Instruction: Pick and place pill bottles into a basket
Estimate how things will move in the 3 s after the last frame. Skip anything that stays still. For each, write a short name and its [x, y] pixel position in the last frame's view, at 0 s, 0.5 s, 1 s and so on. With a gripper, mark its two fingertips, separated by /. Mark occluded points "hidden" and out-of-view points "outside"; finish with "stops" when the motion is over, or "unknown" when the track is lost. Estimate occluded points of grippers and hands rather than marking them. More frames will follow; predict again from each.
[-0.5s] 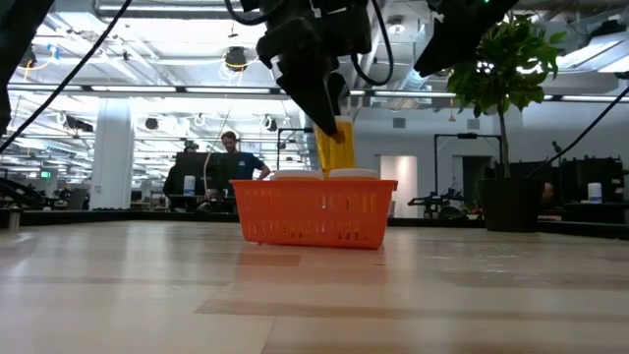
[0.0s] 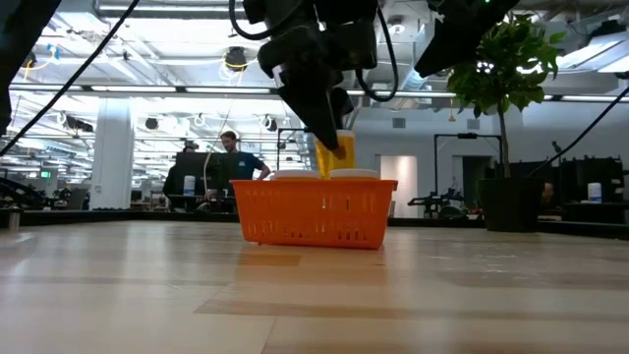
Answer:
robot's left gripper: [342, 156]/[334, 148] [342, 157]/[333, 147] [333, 89]/[326, 76] outside [219, 10]/outside [195, 36]/[185, 2] [181, 51]/[169, 17]
robot's right gripper: [415, 70]/[420, 76] [416, 70]/[420, 76] [420, 75]/[425, 81] [408, 40]/[411, 55] outside outside/[429, 1] outside

